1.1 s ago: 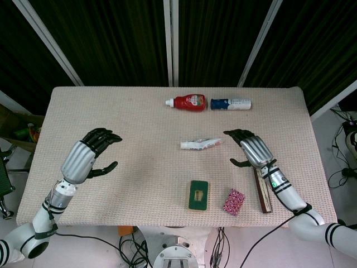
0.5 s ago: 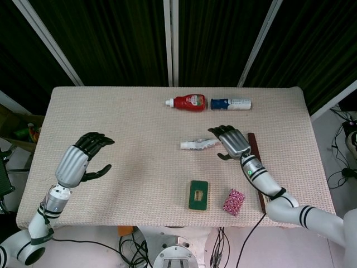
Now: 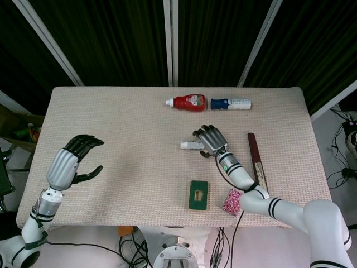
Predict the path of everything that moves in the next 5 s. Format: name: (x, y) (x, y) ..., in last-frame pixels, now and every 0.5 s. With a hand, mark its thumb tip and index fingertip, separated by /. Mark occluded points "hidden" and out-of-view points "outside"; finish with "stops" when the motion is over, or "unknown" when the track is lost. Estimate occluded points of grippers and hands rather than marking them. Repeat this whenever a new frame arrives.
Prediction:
white toothpaste tube: (201, 144) (200, 144) (196, 144) (193, 145) (190, 147) (189, 145) (184, 141) (180, 139) (177, 139) stops
left robot hand: (102, 166)/(104, 143) (100, 167)/(101, 143) (99, 166)/(99, 143) (103, 164)/(105, 142) (114, 160)/(118, 141) (134, 161)/(138, 143) (141, 158)/(144, 141) (143, 153)/(144, 138) (143, 149)/(144, 136) (147, 148)/(149, 134) (153, 147)/(156, 133)
right robot hand: (201, 151)/(194, 133) (198, 150)/(192, 136) (194, 149)/(189, 137) (190, 150)/(186, 138) (190, 152)/(182, 140) (189, 150)/(177, 137) (185, 146)/(172, 133) (180, 144)/(168, 131) (176, 143)/(165, 129) (175, 143)/(164, 128) (173, 143)/(162, 128)

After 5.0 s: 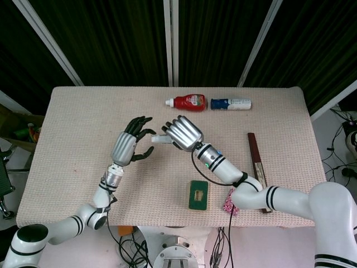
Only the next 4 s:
white toothpaste tube: (174, 138) (174, 139) (173, 138) (173, 137) (173, 135) (172, 134) (176, 137) (185, 141) (188, 140)
left robot hand: (153, 147)/(156, 133) (152, 146)/(154, 136) (150, 145)/(152, 137) (149, 145)/(149, 140) (150, 147)/(148, 143) (151, 149)/(150, 145) (140, 146)/(139, 140) (115, 141)/(114, 130) (103, 140)/(99, 125)
right robot hand: (173, 143)/(162, 128) (173, 143)/(163, 128) (172, 142)/(162, 128) (173, 141)/(162, 126) (172, 139)/(162, 125) (170, 138)/(160, 123) (175, 141)/(165, 127) (186, 148)/(174, 129) (191, 151)/(175, 127)

